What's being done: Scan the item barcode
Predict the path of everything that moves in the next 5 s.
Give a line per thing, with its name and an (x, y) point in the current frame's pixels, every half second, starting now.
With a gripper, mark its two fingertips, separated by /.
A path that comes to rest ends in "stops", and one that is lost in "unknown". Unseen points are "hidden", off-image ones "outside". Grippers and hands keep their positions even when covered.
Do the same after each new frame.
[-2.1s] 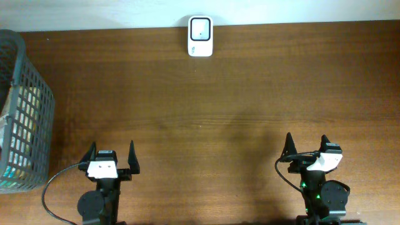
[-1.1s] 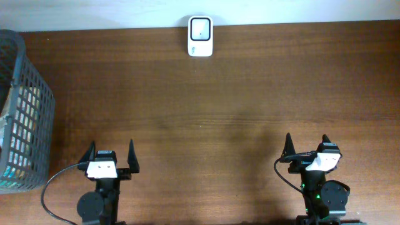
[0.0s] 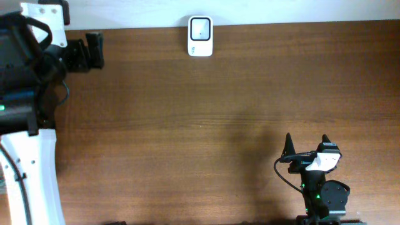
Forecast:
white tube with gold cap: hidden hidden hidden hidden (28, 92) (163, 97) (204, 108) (207, 111) stops
white and yellow snack bag: hidden (17, 122) (17, 122) (18, 121) (19, 119) (19, 119) (19, 119) (19, 119) (19, 117) (45, 102) (109, 74)
left gripper: (88, 34)/(100, 34) outside outside outside outside (185, 95)/(198, 94) (185, 65)/(196, 64) (94, 85)/(102, 73) (3, 110)/(10, 92) (32, 95)/(40, 86) (105, 76)/(109, 64)

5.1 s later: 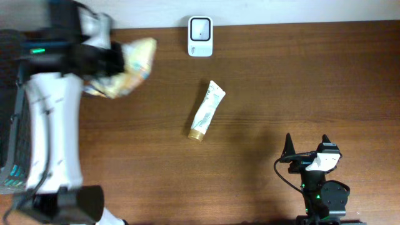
white and yellow snack bag: (122, 69) (141, 89) (160, 110) (164, 114) (164, 114) (166, 115) (174, 117) (181, 119) stops
small teal tissue pack: (12, 175) (12, 175) (12, 175) hidden (24, 113) (116, 65) (133, 94) (150, 124) stops
left gripper: (120, 72)/(123, 60) outside outside outside outside (112, 64)/(116, 47) outside outside outside outside outside

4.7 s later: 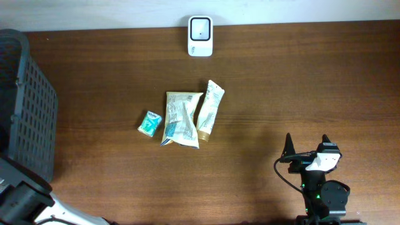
green and yellow snack packet: hidden hidden (27, 139) (30, 142) hidden hidden (210, 116) (233, 133) stops
left gripper: outside outside outside outside outside outside (217, 111)/(226, 103) (224, 111)/(233, 104) (147, 91)/(148, 75) (122, 84)/(121, 65) (123, 83)/(122, 64)
right gripper: (288, 133)/(325, 134) (288, 133)/(325, 134) (288, 133)/(325, 134) (288, 133)/(325, 134) (288, 133)/(325, 134) (288, 133)/(325, 134) (288, 133)/(325, 134) (288, 133)/(325, 134) (288, 133)/(325, 134) (265, 124)/(292, 120) (231, 110)/(242, 98)

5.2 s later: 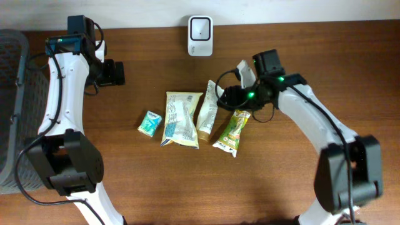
green and yellow snack packet: (233, 133) (235, 133) (230, 135) (233, 141) (249, 140) (264, 137) (264, 134) (263, 131) (262, 129) (260, 128) (246, 110)
right gripper: (219, 106)/(226, 91) (247, 129)/(267, 130) (242, 114)/(248, 111) (256, 128)/(253, 117) (270, 130)/(266, 121) (286, 132)/(277, 120) (279, 126)/(271, 113) (269, 121)/(265, 107) (264, 133)/(266, 120) (261, 139)/(271, 132) (244, 126)/(256, 118)

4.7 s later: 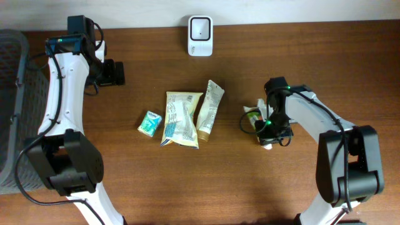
green and yellow snack packet: (259, 126) (234, 95) (241, 109) (244, 118) (240, 89) (236, 59) (215, 18) (215, 16) (210, 15) (197, 16) (202, 51)
right gripper: (258, 137)/(270, 133) (232, 117)/(244, 106) (242, 123)/(252, 117) (244, 131)/(254, 125) (240, 108)/(249, 101) (236, 84)/(244, 77) (215, 25)/(227, 26) (217, 22)/(228, 25) (213, 21)/(224, 23) (201, 23)/(210, 18) (205, 56)/(209, 47)

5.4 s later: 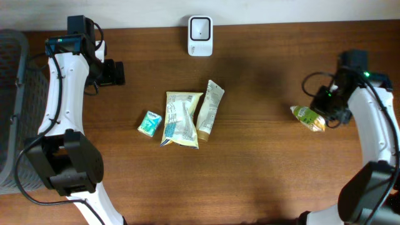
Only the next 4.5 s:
white tube with gold cap: (210, 110) (210, 110) (218, 114) (226, 118) (233, 121) (233, 121) (236, 119) (241, 117) (235, 116) (228, 117)
green and yellow snack packet: (309, 118) (328, 121) (329, 122) (329, 122) (329, 122) (329, 122) (329, 122) hidden hidden (329, 122)
right gripper: (314, 117)/(321, 111) (338, 76)/(352, 58) (298, 87)/(314, 73) (255, 103)/(273, 95) (219, 118)/(238, 115) (213, 128)/(228, 125) (229, 133)/(244, 124) (239, 116)/(246, 103) (240, 123)/(246, 113) (228, 118)/(236, 104)

